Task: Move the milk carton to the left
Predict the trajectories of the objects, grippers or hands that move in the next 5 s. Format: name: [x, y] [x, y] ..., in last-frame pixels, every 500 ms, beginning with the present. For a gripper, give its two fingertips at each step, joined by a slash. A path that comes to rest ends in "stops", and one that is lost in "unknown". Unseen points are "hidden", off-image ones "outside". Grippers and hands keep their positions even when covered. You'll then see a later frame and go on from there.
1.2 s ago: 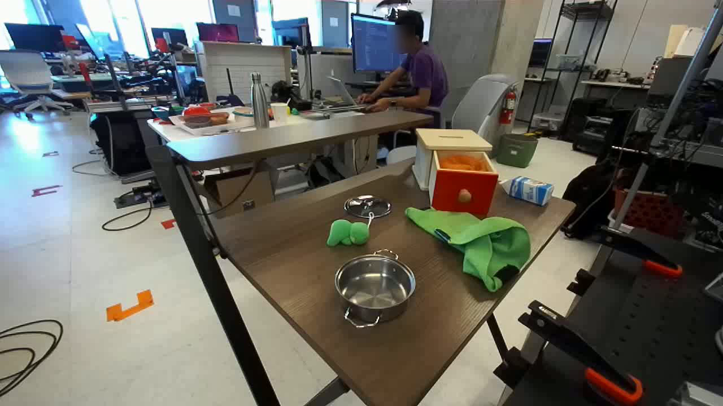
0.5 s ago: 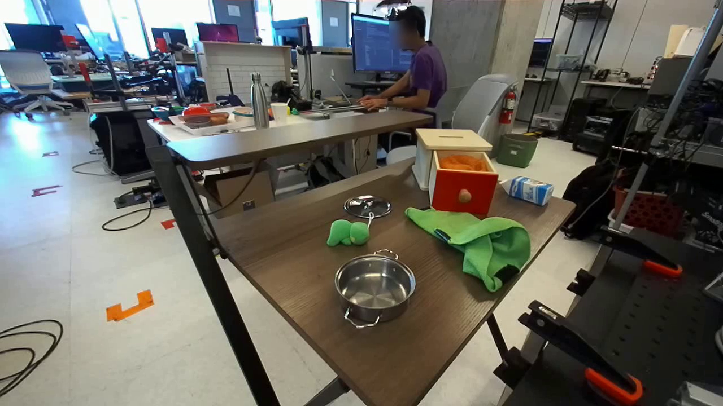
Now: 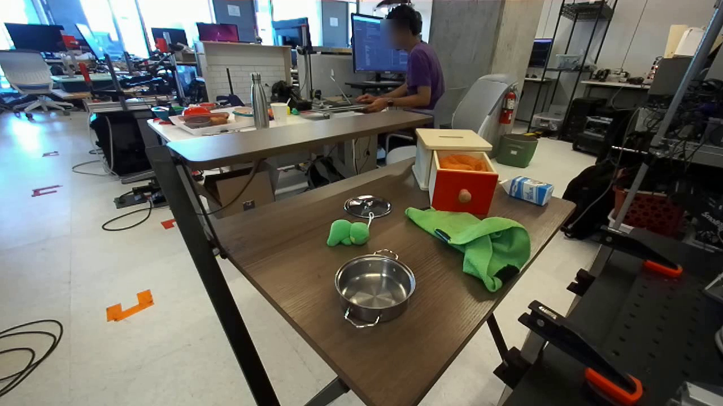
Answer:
gripper: outside outside outside outside [578, 51]/[572, 40] [557, 98]/[543, 97] [555, 144]/[539, 149] [556, 166]/[535, 175] [554, 173]/[533, 182] [551, 180]/[530, 190] [542, 187]/[532, 192]

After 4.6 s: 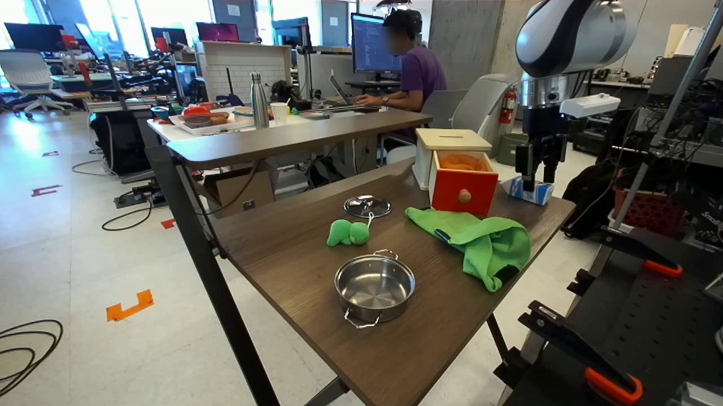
blue and white milk carton: [528, 189] [531, 187] [532, 172] [513, 127] [456, 108] [400, 114] [361, 139] [355, 158] [348, 177] [343, 192] [343, 200]
gripper: [549, 183]/[531, 191] [543, 187]/[533, 192] [546, 171]/[538, 176] [526, 125]/[520, 131] [472, 106]/[467, 112] [414, 113]/[408, 119] [376, 137]/[369, 144] [364, 166]/[357, 175] [357, 179]/[350, 187] [359, 191]/[352, 199] [359, 205]/[352, 214]

